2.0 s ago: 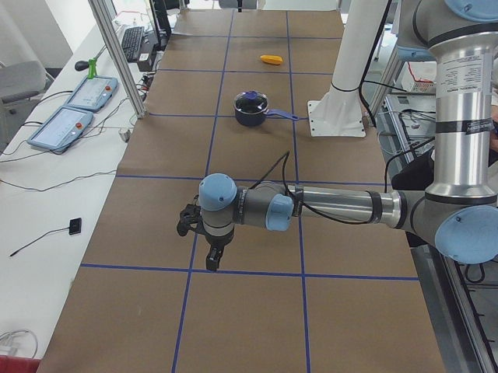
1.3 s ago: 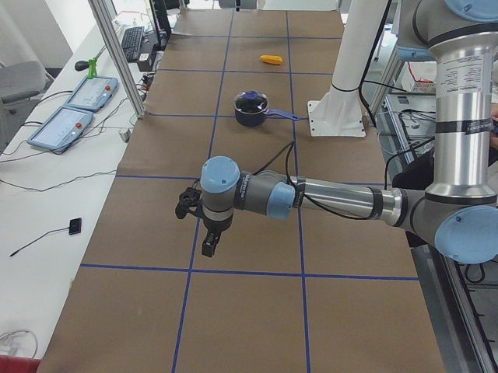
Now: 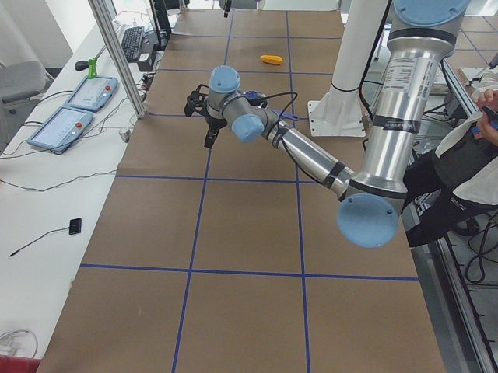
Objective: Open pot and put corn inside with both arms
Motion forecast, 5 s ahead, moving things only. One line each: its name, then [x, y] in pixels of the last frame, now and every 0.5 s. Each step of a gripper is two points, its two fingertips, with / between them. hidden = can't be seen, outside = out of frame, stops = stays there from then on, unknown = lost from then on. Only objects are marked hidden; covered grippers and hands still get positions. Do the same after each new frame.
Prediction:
glass lid with blue knob: [251, 101] [251, 101] [251, 101] [251, 101] [251, 101] [251, 100] [249, 105] [243, 120] [236, 136] [234, 156] [239, 182]
robot's left gripper: [214, 138]/[220, 119] [236, 108]/[237, 93] [246, 98]/[246, 86] [247, 99]/[248, 88] [247, 102]/[248, 91] [248, 103]/[249, 93] [247, 98]/[247, 91] [242, 104]/[244, 97] [228, 132]/[234, 124] [230, 168]/[238, 159] [237, 201]/[247, 192]
robot's right gripper: [226, 21]/[226, 14] [228, 27]/[228, 21] [230, 28]/[230, 22] stops

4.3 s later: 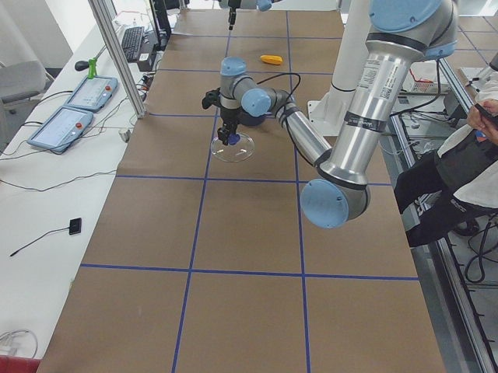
glass lid with blue knob: [233, 146] [237, 173] [241, 199] [244, 218] [244, 218] [244, 218] hidden hidden hidden hidden hidden
yellow corn cob: [272, 59] [272, 59] [272, 59] [272, 59] [272, 59] [272, 59] [272, 59] [272, 59] [272, 59] [268, 61] [257, 65]
robot's left gripper: [227, 155]/[234, 146] [237, 190]/[246, 181] [236, 214]/[246, 205] [235, 215]/[247, 203] [219, 218]/[234, 202] [199, 253]/[216, 233] [204, 279]/[220, 253] [206, 280]/[221, 254] stops
robot's right gripper: [231, 31]/[230, 25] [231, 32]/[230, 25] [231, 32]/[231, 25] [231, 32]/[231, 25] [231, 33]/[231, 26] [234, 39]/[234, 32] [245, 51]/[246, 43] [261, 55]/[263, 47] [269, 64]/[270, 56] [270, 64]/[270, 60] [259, 66]/[260, 63]

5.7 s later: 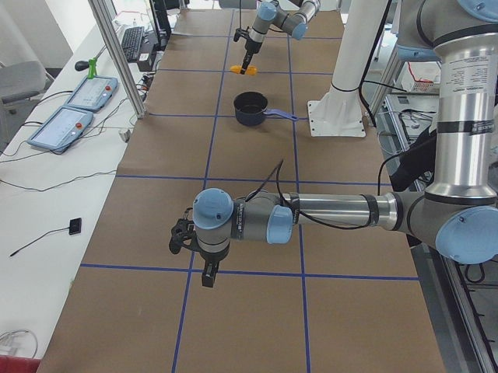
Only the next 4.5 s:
yellow corn cob: [244, 70] [247, 94] [250, 110] stops
robot's right gripper: [240, 75]/[242, 71] [241, 94]/[243, 90] [244, 102]/[247, 94] [223, 83]/[227, 74] [205, 41]/[206, 32] [220, 15]/[218, 7] [240, 12]/[239, 5] stops

